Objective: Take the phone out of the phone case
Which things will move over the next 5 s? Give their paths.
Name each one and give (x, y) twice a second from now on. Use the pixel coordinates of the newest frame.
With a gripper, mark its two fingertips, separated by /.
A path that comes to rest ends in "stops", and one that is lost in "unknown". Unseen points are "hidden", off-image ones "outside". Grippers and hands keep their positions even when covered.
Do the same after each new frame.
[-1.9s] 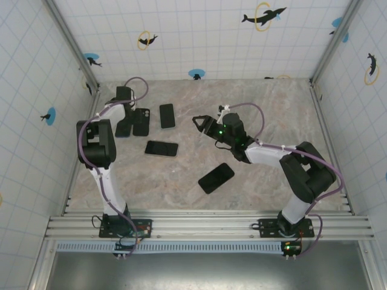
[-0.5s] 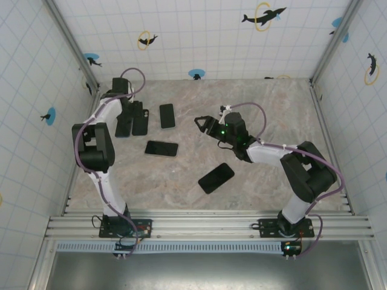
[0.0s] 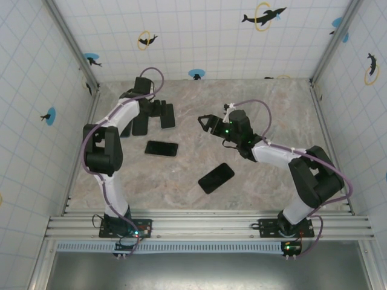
black smartphone: (167, 116) (167, 116) (167, 116) (166, 116) (166, 117) (165, 117) (165, 117) (165, 115) (173, 112) (189, 109) (194, 109)
light blue phone case: (167, 116) (167, 116) (167, 116) (166, 116) (166, 117) (165, 117) (165, 117) (165, 115) (173, 112) (189, 109) (194, 109)
robot's left gripper: (147, 114)/(166, 111) (159, 120)/(176, 117) (159, 114)/(177, 111) (158, 116)/(173, 113) (159, 118)/(174, 116) (159, 119)/(173, 117) (159, 120)/(173, 118) (158, 120)/(171, 118) (166, 108)/(181, 104) (183, 110)/(199, 107) (186, 110)/(201, 106)
robot's right gripper: (199, 118)/(212, 123) (207, 117)/(220, 122) (211, 116)/(223, 123) (212, 117)/(224, 124) (213, 118)/(225, 125) (215, 117)/(226, 125) (215, 118)/(226, 126) (215, 117)/(225, 125) (199, 121)/(207, 126) (193, 117)/(197, 120) (195, 117)/(196, 117)

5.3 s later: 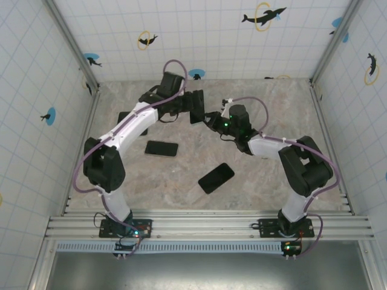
black smartphone: (197, 107) (204, 97) (204, 92) (204, 91) (204, 90) (210, 87) (211, 86) (210, 86) (212, 85) (204, 83) (202, 88)
light blue phone case: (197, 107) (204, 97) (204, 92) (204, 91) (204, 91) (209, 88) (210, 87) (210, 86) (211, 86) (203, 83) (202, 88)
robot's left gripper: (183, 107)/(202, 101) (189, 95)/(197, 87) (202, 86)/(203, 82) (204, 83)/(205, 82) (203, 82)/(203, 80) (205, 80)/(205, 78) (206, 78)/(206, 77) (206, 78)/(206, 76) (208, 78)/(208, 77) (206, 72)/(207, 72) (204, 78)/(204, 79)
robot's right gripper: (200, 115)/(201, 116) (208, 106)/(208, 107) (208, 102)/(208, 103) (210, 102)/(209, 103) (213, 101)/(212, 105) (212, 105)/(211, 108) (210, 104)/(210, 105) (210, 104)/(211, 105) (210, 108)/(211, 108) (214, 115)/(219, 112) (216, 115)/(218, 108)

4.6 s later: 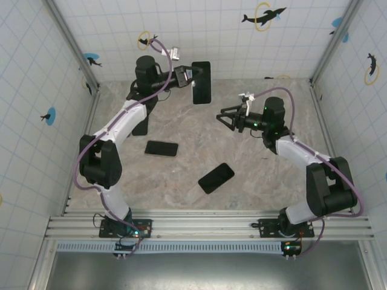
black smartphone: (201, 83) (202, 89) (202, 92) (202, 93) (202, 92) (201, 94) (201, 93) (201, 92) (201, 91) (207, 98) (205, 94)
light blue phone case: (201, 83) (202, 89) (202, 92) (202, 93) (202, 92) (201, 94) (202, 93) (202, 92) (202, 91) (208, 98) (205, 94)
robot's left gripper: (203, 71)/(203, 71) (204, 80)/(205, 80) (205, 81)/(205, 82) (205, 82)/(205, 83) (205, 82)/(205, 82) (205, 83)/(205, 84) (205, 83)/(205, 84) (205, 82)/(205, 83) (205, 81)/(205, 82) (209, 84)/(209, 84) (207, 79)/(207, 80)
robot's right gripper: (216, 116)/(220, 111) (214, 115)/(217, 107) (205, 117)/(206, 111) (205, 116)/(205, 111) (204, 116)/(204, 112) (203, 114)/(204, 110) (203, 117)/(204, 113) (203, 116)/(203, 114) (203, 114)/(204, 112) (208, 103)/(208, 102) (212, 108)/(215, 103)

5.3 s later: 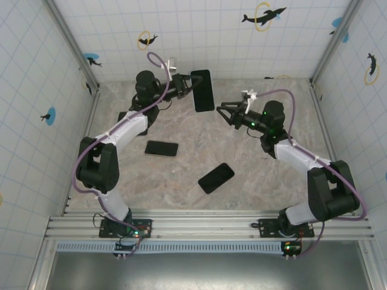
black smartphone: (203, 91) (203, 90) (203, 89) (203, 89) (203, 89) (203, 89) (205, 90) (208, 90) (211, 89) (214, 86) (218, 84)
light blue phone case: (203, 91) (203, 91) (203, 89) (203, 90) (203, 89) (203, 90) (205, 90) (208, 91) (211, 90) (214, 87) (218, 85)
robot's left gripper: (202, 79)/(202, 79) (201, 78)/(201, 77) (200, 76)/(200, 75) (201, 79)/(201, 78) (201, 78)/(201, 77) (201, 78)/(201, 77) (201, 79)/(201, 78) (207, 81)/(207, 80) (206, 82)/(206, 80) (201, 86)/(203, 77) (203, 109)/(206, 98)
robot's right gripper: (217, 108)/(221, 104) (219, 101)/(222, 101) (216, 103)/(218, 102) (219, 98)/(220, 98) (220, 99)/(220, 100) (220, 99)/(220, 100) (220, 100)/(219, 100) (213, 103)/(213, 104) (212, 99)/(212, 100) (215, 97)/(215, 97) (222, 90)/(222, 91)

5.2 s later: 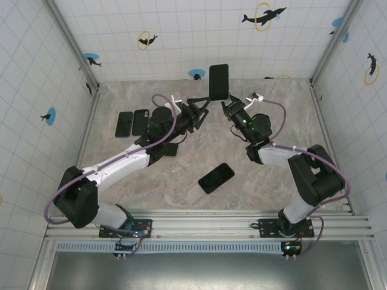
black smartphone: (219, 83) (219, 84) (219, 84) (219, 83) (218, 88) (217, 91) (217, 92) (207, 92) (197, 95) (182, 106) (167, 118)
light blue phone case: (219, 84) (219, 85) (219, 85) (219, 86) (218, 91) (217, 96) (217, 97) (218, 101) (217, 105) (208, 108) (199, 112)
robot's left gripper: (208, 110)/(210, 99) (216, 102)/(216, 92) (217, 104)/(217, 96) (218, 104)/(218, 96) (216, 102)/(216, 95) (215, 97)/(214, 95) (215, 97)/(215, 96) (212, 97)/(212, 96) (192, 103)/(192, 102) (168, 118)/(168, 117) (163, 125)/(163, 123)
robot's right gripper: (221, 91)/(221, 92) (220, 94)/(220, 94) (221, 92)/(221, 93) (220, 92)/(220, 93) (218, 97)/(218, 97) (217, 100)/(217, 101) (217, 102)/(217, 102) (221, 110)/(221, 111) (218, 113)/(218, 114) (206, 115)/(207, 116) (199, 118)/(200, 119)

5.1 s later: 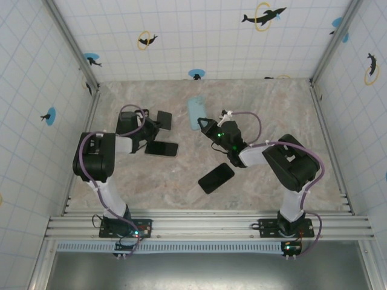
light blue phone case: (197, 112) (197, 113) (197, 113) (196, 114) (195, 115) (192, 117) (184, 120) (181, 121) stops
robot's left gripper: (162, 124)/(163, 123) (163, 120)/(163, 119) (163, 127)/(164, 122) (160, 131)/(163, 122) (155, 134)/(161, 123) (148, 124)/(159, 111) (143, 130)/(156, 118) (142, 134)/(155, 122) (142, 135)/(156, 123) (143, 136)/(156, 124) (143, 138)/(157, 126)
robot's right gripper: (199, 119)/(200, 119) (199, 120)/(200, 120) (199, 119)/(199, 120) (198, 120)/(199, 121) (198, 120)/(199, 121) (193, 123)/(193, 124) (185, 126)/(186, 127) (180, 127)/(184, 128) (179, 127)/(189, 127) (179, 121)/(189, 121) (182, 125)/(191, 124)

